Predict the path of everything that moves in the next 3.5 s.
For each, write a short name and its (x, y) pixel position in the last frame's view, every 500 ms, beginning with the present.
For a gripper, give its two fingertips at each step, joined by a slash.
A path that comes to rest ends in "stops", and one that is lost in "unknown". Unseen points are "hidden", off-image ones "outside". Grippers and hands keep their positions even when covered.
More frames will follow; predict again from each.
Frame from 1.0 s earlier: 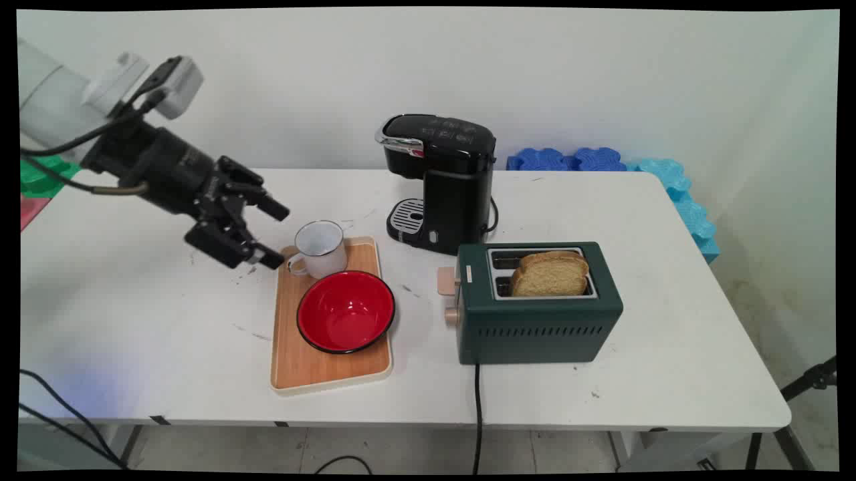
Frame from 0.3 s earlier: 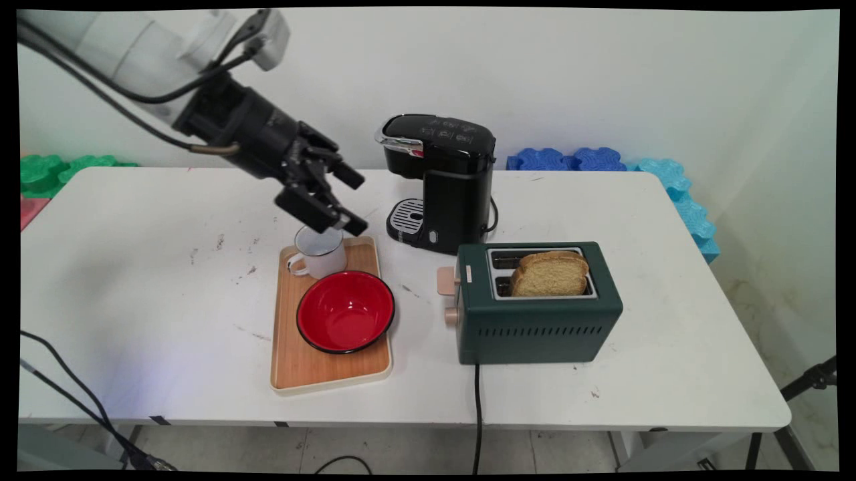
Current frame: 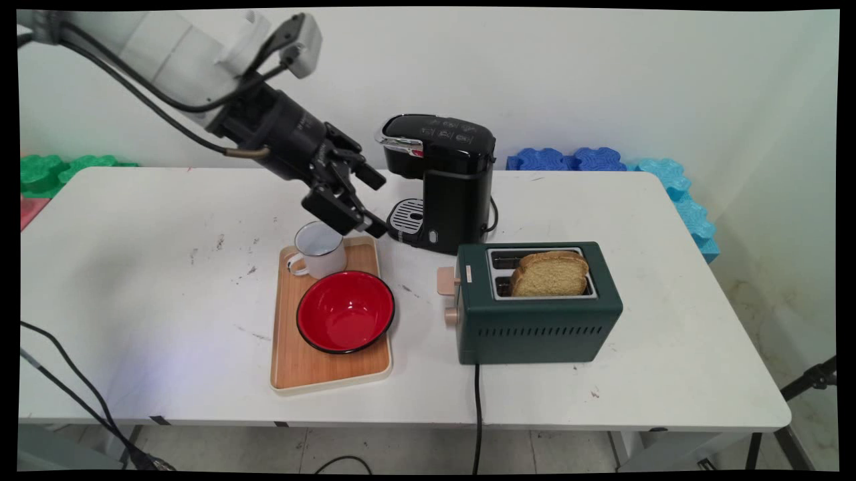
black robot gripper: (381, 184)/(381, 231) (399, 201)/(400, 246) (421, 242)/(415, 249) (427, 253)/(422, 260) (436, 264)/(431, 271) (441, 272)/(436, 278) (444, 278)/(439, 285) (448, 284)/(443, 291)

